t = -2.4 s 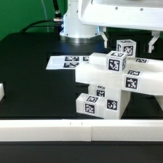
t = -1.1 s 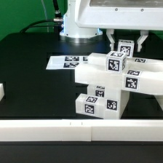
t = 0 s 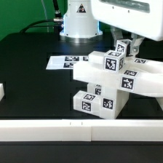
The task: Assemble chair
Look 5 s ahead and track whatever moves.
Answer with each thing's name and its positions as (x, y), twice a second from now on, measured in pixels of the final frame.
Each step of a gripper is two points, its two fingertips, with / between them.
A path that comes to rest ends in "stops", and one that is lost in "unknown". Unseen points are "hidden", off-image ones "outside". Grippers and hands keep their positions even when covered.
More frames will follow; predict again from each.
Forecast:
white chair assembly: (118, 81) (124, 82) (133, 83) (140, 84) (141, 85) (141, 85) (141, 85) (141, 85) (139, 86) (137, 87) (136, 87)
white cube nut with tags: (125, 48) (137, 50) (153, 53) (160, 56) (161, 57) (161, 57) (161, 57) (154, 54) (140, 53) (132, 53) (130, 53)
gripper: (121, 49)/(130, 52) (130, 49)/(134, 53) (127, 46)/(138, 56) (121, 47)/(144, 54) (120, 46)/(143, 53) (115, 40)/(139, 45) (107, 40)/(131, 45) (99, 42)/(122, 47) (89, 50)/(111, 55) (84, 57)/(105, 63) (94, 39)/(119, 43)

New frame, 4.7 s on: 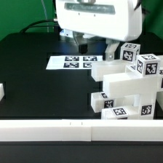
white cube nut with tags: (130, 53) (130, 53) (130, 53) (129, 53) (127, 52) (126, 52) (128, 53) (129, 53) stops
gripper: (84, 53)/(106, 59) (107, 36)/(134, 38) (115, 45)/(143, 48) (114, 50)/(140, 54) (121, 51)/(133, 53) (123, 51)/(130, 54) (129, 51)/(129, 55) (130, 50)/(129, 56) (126, 48)/(136, 56) (117, 49)/(141, 55) (114, 50)/(144, 54)

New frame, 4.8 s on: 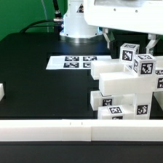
gripper: (115, 50)/(144, 55) (113, 51)/(144, 54) (122, 51)/(135, 53) (123, 51)/(135, 54) (126, 50)/(133, 54) (130, 50)/(133, 55) (130, 49)/(134, 56) (127, 47)/(140, 57) (119, 48)/(145, 55) (114, 50)/(146, 54) (114, 52)/(147, 52)

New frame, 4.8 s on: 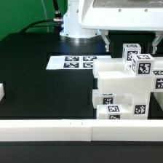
white cube nut with tags: (132, 53) (131, 53) (131, 53) (130, 53) (130, 53) (131, 53) (133, 52) (138, 52) (141, 52) stops
gripper: (114, 51)/(147, 53) (116, 52)/(144, 52) (123, 52)/(137, 52) (123, 51)/(137, 53) (124, 51)/(137, 54) (127, 50)/(136, 54) (132, 50)/(137, 54) (138, 49)/(139, 54) (142, 49)/(141, 54) (138, 45)/(147, 56) (130, 45)/(153, 55)

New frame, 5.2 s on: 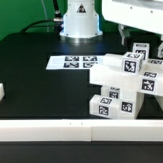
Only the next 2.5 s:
white chair assembly: (132, 83) (132, 83) (132, 83) (129, 83) (124, 81) (122, 80)
gripper: (129, 47)/(156, 55) (126, 49)/(158, 54) (130, 51)/(151, 52) (133, 51)/(148, 52) (135, 50)/(148, 53) (130, 48)/(154, 55)

